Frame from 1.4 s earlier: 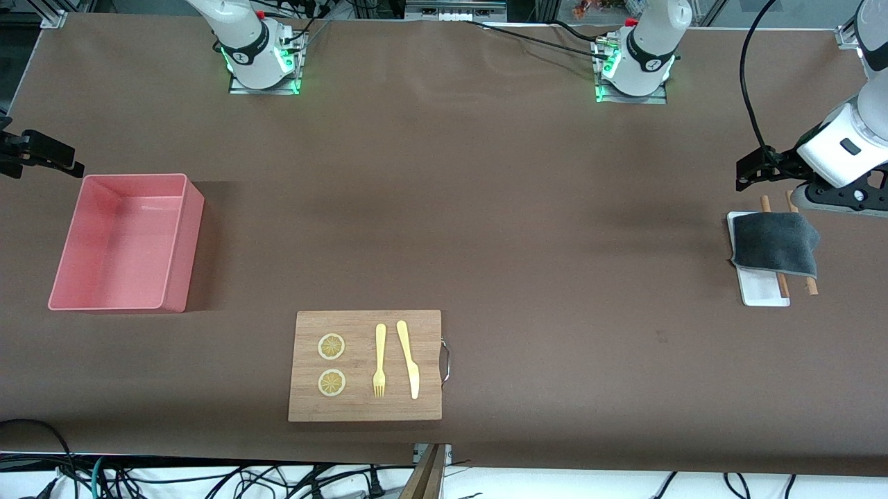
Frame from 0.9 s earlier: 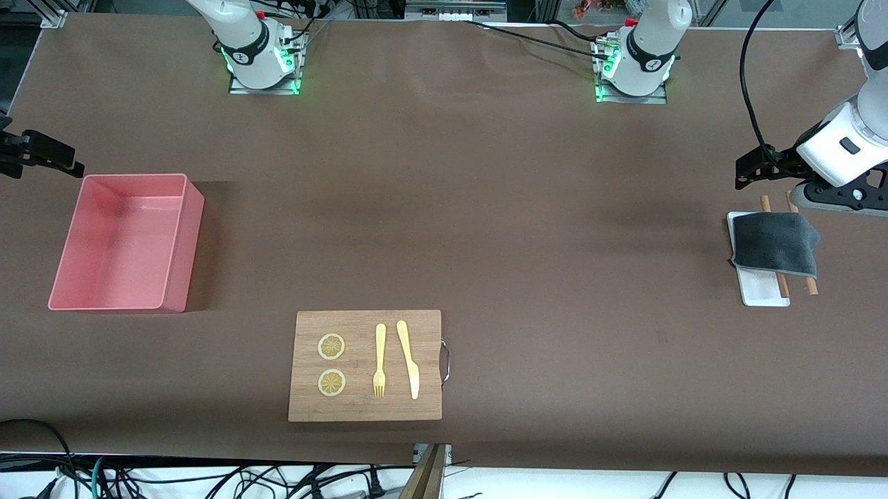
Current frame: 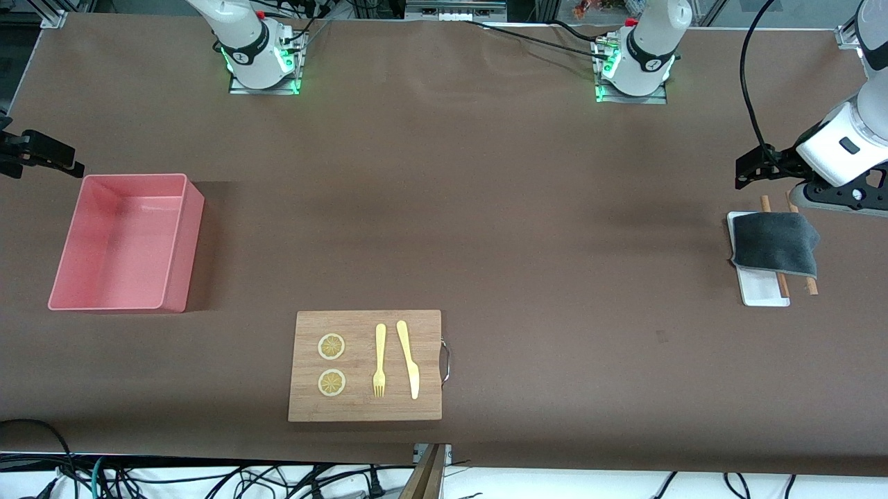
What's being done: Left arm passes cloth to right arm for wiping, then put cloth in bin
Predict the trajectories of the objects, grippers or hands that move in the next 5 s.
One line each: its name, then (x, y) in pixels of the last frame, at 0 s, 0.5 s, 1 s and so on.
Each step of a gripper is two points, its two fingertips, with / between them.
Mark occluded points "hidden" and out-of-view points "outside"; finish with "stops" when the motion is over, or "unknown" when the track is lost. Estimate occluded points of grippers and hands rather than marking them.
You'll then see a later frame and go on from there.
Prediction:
grey and pink cloth: (774, 243) (774, 243) (774, 243) (774, 243) (774, 243) (774, 242) (774, 242) (779, 242) (794, 245) (786, 239) (682, 231)
robot's left gripper: (738, 183)/(793, 190) (738, 183)/(793, 190) (775, 185)/(826, 199) (854, 195)/outside (848, 213)/(873, 249) (826, 214)/(841, 251) (804, 222)/(812, 246) (812, 236)/(812, 237) (849, 234)/(850, 235) (822, 221)/(823, 222) (713, 211)/(713, 212)
robot's right gripper: (22, 173)/(79, 172) (22, 173)/(79, 172) (22, 173)/(79, 172) (22, 173)/(79, 172) (22, 173)/(79, 172) (22, 173)/(79, 173) (22, 173)/(79, 173) (22, 174)/(79, 172) (26, 176)/(83, 173) (51, 189)/(104, 186) (93, 208)/(143, 203)

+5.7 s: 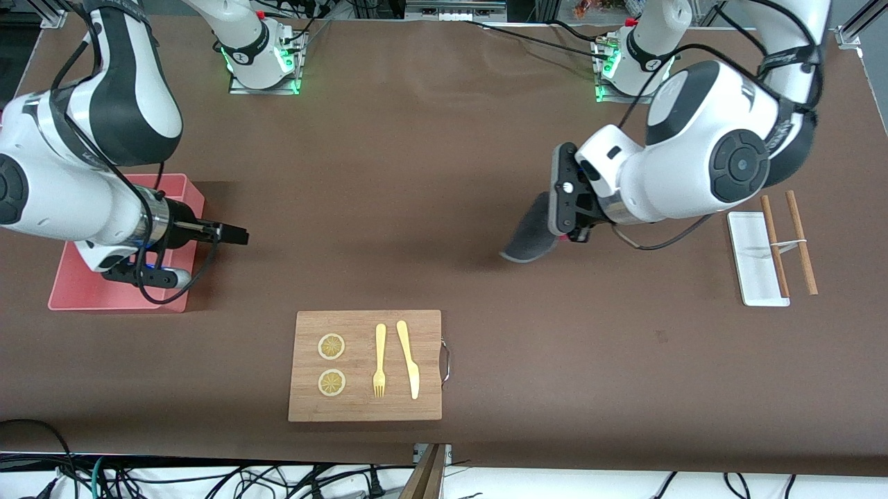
grey and pink cloth: (534, 231) (460, 247) (422, 237) (424, 238) (425, 238) (425, 238) (425, 233) stops
robot's left gripper: (553, 208)/(553, 209) (471, 227)/(471, 228) (435, 215)/(434, 216) stops
robot's right gripper: (202, 234)/(244, 239) (272, 249)/(309, 263) (319, 258)/(352, 275) (351, 254)/(382, 272) (364, 260)/(394, 278) (382, 257)/(412, 274) (387, 234)/(419, 250) (381, 225)/(411, 240) (392, 220)/(416, 237) (403, 221)/(409, 226) (407, 222)/(408, 223)

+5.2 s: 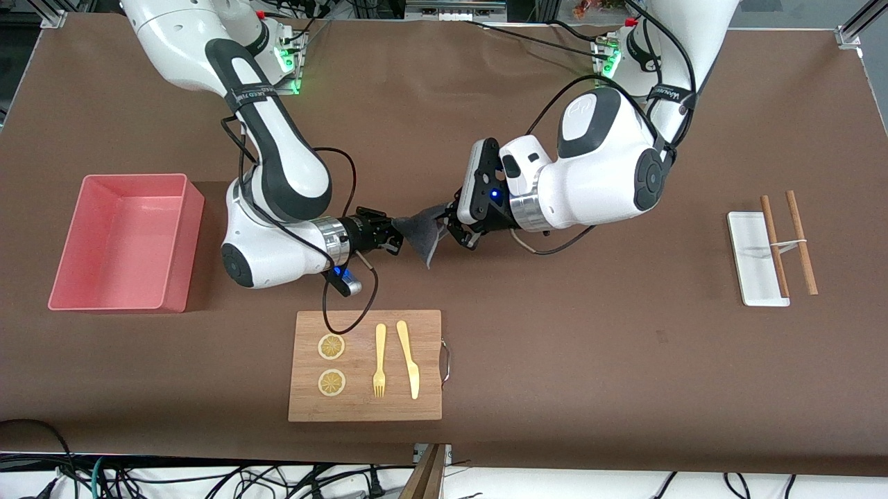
grey and pink cloth: (422, 231) (409, 238) (396, 245) (381, 250) (367, 252) (349, 250) (315, 248) (293, 247) (298, 247) (313, 241) (349, 243)
robot's left gripper: (438, 216)/(438, 218) (440, 209)/(437, 224) (449, 192)/(439, 237) (518, 176)/(515, 228) (602, 175)/(619, 227) (648, 175)/(686, 218) (680, 172)/(738, 191) (712, 184)/(769, 194) (712, 178)/(768, 188) stops
robot's right gripper: (407, 222)/(408, 223) (398, 225)/(398, 226) (386, 225)/(387, 226) (359, 228)/(360, 229) (334, 223)/(335, 223) (298, 224)/(299, 224) (249, 233)/(249, 234) (218, 239)/(219, 239) (259, 251)/(260, 251) (309, 256)/(309, 256) (364, 254)/(365, 254)

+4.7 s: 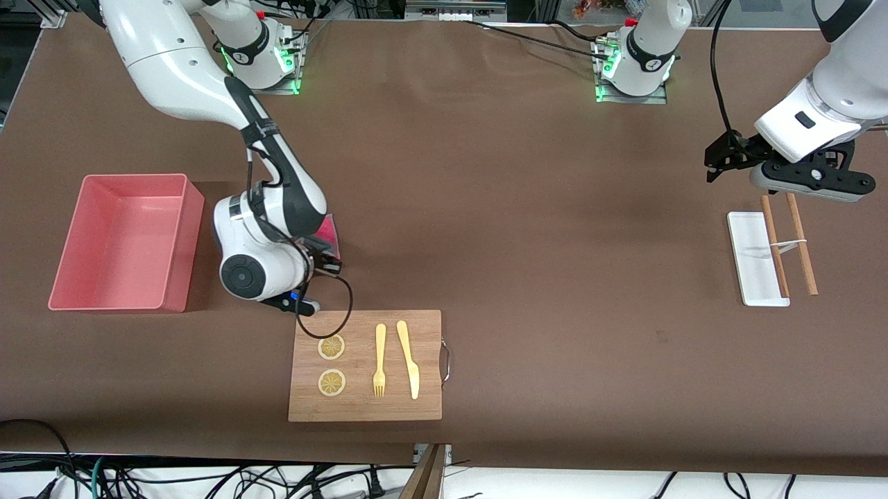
grey and pink cloth: (319, 238) (365, 246) (394, 249) (409, 250) (358, 250) (307, 250) (258, 247) (218, 229) (161, 210) (103, 203) (127, 225)
robot's right gripper: (326, 257)/(327, 257) (382, 252)/(383, 253) (418, 249)/(418, 250) (383, 242)/(383, 242) (314, 240)/(315, 241) (251, 242)/(252, 242) (212, 229)/(213, 229) (184, 205)/(185, 205) (103, 185)/(104, 185) (48, 177)/(49, 177) (78, 204)/(79, 204)

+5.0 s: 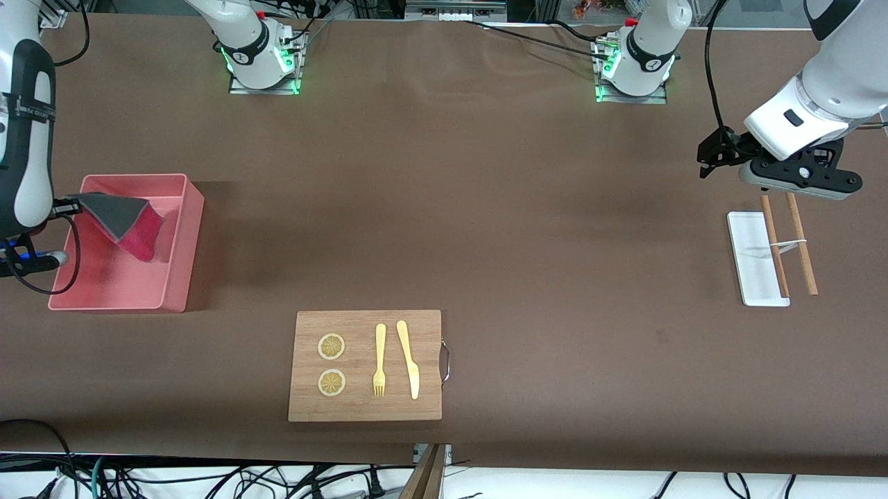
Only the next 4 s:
grey and pink cloth: (126, 223) (135, 243) (137, 244) stops
robot's right gripper: (76, 202)/(77, 202) (104, 224)/(105, 224) (129, 235)/(129, 235) (133, 240)/(141, 238) (88, 244)/(126, 238) (70, 231)/(117, 217) (36, 194)/(97, 174) (30, 173)/(89, 157) (22, 160)/(80, 155)

